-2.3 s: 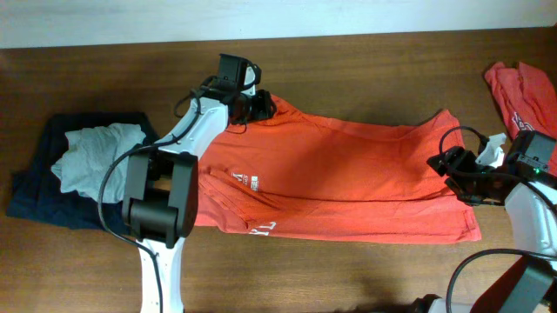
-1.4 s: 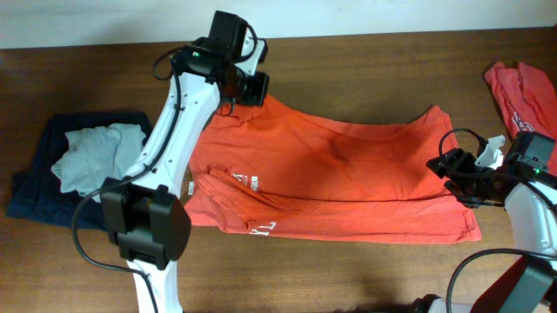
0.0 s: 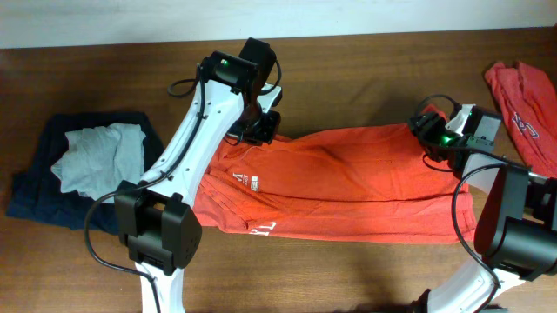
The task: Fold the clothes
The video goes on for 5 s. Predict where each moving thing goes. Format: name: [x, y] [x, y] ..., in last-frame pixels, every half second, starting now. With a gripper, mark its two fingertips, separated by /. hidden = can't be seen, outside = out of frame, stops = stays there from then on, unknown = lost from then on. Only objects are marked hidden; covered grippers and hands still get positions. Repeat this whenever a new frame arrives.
robot's left gripper: [261, 142]/[261, 142] [261, 142]/[261, 142] [263, 143]/[263, 143] [263, 143]/[263, 143] [261, 145]/[261, 145] [262, 153]/[262, 153] [268, 154]/[268, 154] [268, 154]/[268, 154] [268, 154]/[268, 154] [267, 151]/[267, 151] [261, 162]/[261, 162]
robot's right gripper: [408, 118]/[418, 133] [408, 108]/[418, 125] [409, 119]/[412, 125] [412, 126]/[412, 126] [438, 129]/[439, 129] [437, 136]/[439, 138] [420, 109]/[430, 122] [415, 112]/[421, 121] [425, 123]/[425, 123] [436, 114]/[436, 114] [453, 151]/[453, 151]

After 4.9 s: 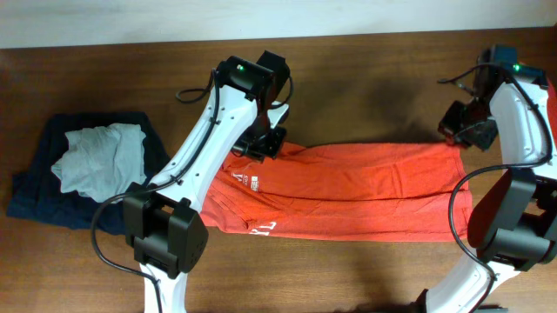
robot's left gripper: [262, 160]/[262, 160] [253, 167]/[253, 167] [240, 165]/[251, 170] [222, 137]/[237, 142] [185, 120]/[200, 121] [159, 118]/[179, 119] [208, 142]/[239, 145] [231, 163]/[232, 163] [223, 155]/[224, 155] [214, 175]/[218, 175] [206, 147]/[227, 151]
robot's right gripper: [451, 143]/[451, 144] [466, 172]/[466, 172] [461, 173]/[478, 178] [436, 147]/[454, 155] [478, 94]/[504, 101] [491, 144]/[531, 156] [470, 148]/[505, 162] [466, 152]/[500, 167] stops

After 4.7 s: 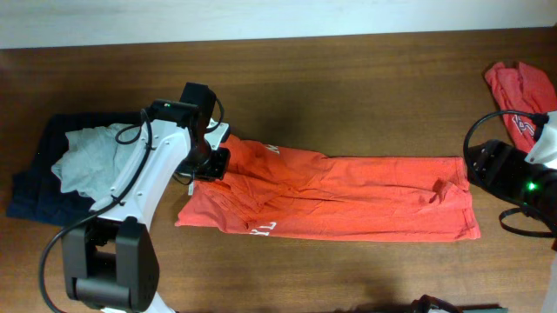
robot's left gripper: [214, 178]/[214, 178] [207, 139]/[230, 143] [211, 155]/[230, 159] [211, 156]/[230, 160] [211, 156]/[230, 160] [211, 156]/[230, 160] [210, 159]/[229, 163] [215, 151]/[223, 153] [215, 147]/[221, 148] [218, 149]/[225, 150] [227, 167]/[233, 168]
robot's right gripper: [467, 152]/[501, 167] [460, 143]/[499, 163] [474, 153]/[507, 181] [457, 172]/[480, 193] [450, 180]/[474, 198] [452, 182]/[474, 199] [451, 177]/[478, 198] [460, 181]/[463, 184] [470, 163]/[487, 180] [459, 172]/[461, 174] [455, 193]/[455, 193]

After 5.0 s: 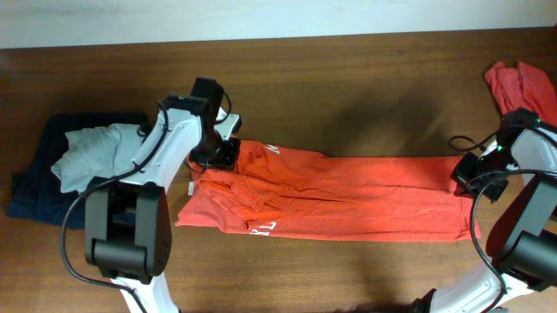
orange-red soccer T-shirt: [321, 194] [326, 183] [317, 168] [311, 161] [311, 161] [311, 161] [311, 162] [325, 163] [351, 162] [354, 161] [341, 161]
robot's left gripper: [227, 167]/[233, 168] [235, 164]/[240, 165] [223, 135]/[227, 135] [201, 111]/[218, 110] [198, 111]/[216, 110] [198, 112]/[216, 111] [198, 113]/[216, 111] [192, 102]/[210, 101] [175, 73]/[198, 74] stops
robot's right gripper: [455, 193]/[455, 193] [452, 181]/[452, 181] [437, 157]/[441, 162] [465, 153]/[480, 175] [441, 159]/[461, 173] [436, 162]/[453, 176] [436, 174]/[441, 178] [474, 171]/[474, 171] [498, 126]/[498, 126] [359, 116]/[360, 116] [296, 148]/[303, 146]

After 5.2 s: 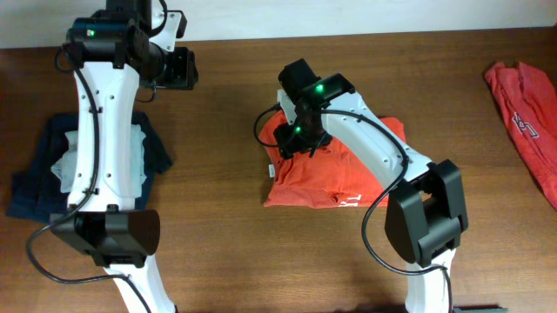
orange-red soccer T-shirt: [336, 161] [336, 161] [336, 161] [336, 161] [336, 161] [336, 161] [336, 161] [342, 161] [356, 161] [370, 162] [381, 160]
robot's left gripper: [173, 77]/[197, 77] [173, 77]/[197, 77] [173, 77]/[197, 78] [173, 79]/[197, 80] [173, 79]/[197, 81] [173, 82]/[196, 84] [174, 88]/[198, 90] [197, 99]/[219, 102] [194, 98]/[216, 102] [194, 97]/[216, 101] [194, 92]/[216, 97]
robot's right gripper: [282, 153]/[305, 146] [344, 122]/[345, 122] [314, 142]/[315, 142] [282, 118]/[282, 118] [335, 142]/[335, 142] [280, 102]/[280, 102] [323, 110]/[323, 111] [380, 129]/[404, 137] [389, 151]/[408, 161] [400, 167]/[400, 167] [426, 125]/[426, 125]

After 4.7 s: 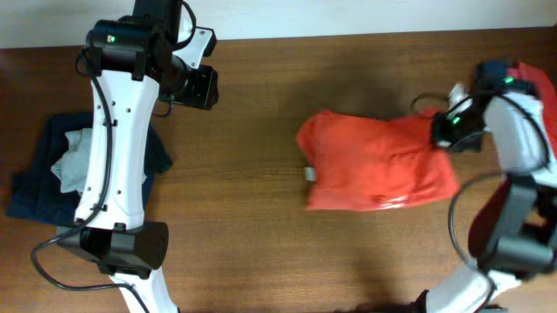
orange-red soccer T-shirt: [376, 162] [384, 159] [380, 157] [378, 157] [378, 158] [378, 158] [378, 158] [378, 158] [372, 159] [326, 141] [306, 133]
robot's left gripper: [194, 94]/[216, 98] [194, 93]/[216, 97] [194, 94]/[216, 98] [195, 87]/[217, 92] [197, 83]/[224, 88] [207, 78]/[234, 85] [206, 77]/[237, 84] [224, 78]/[254, 92] [224, 79]/[254, 93] [216, 81]/[246, 95] [194, 110]/[226, 112]
robot's right gripper: [433, 146]/[433, 146] [386, 128]/[386, 128] [344, 145]/[370, 144] [394, 136]/[396, 136] [382, 189]/[382, 189] [385, 149]/[385, 149] [372, 168]/[377, 173] [397, 140]/[426, 154] [388, 162]/[403, 170] [298, 156]/[319, 166] [327, 134]/[353, 139]

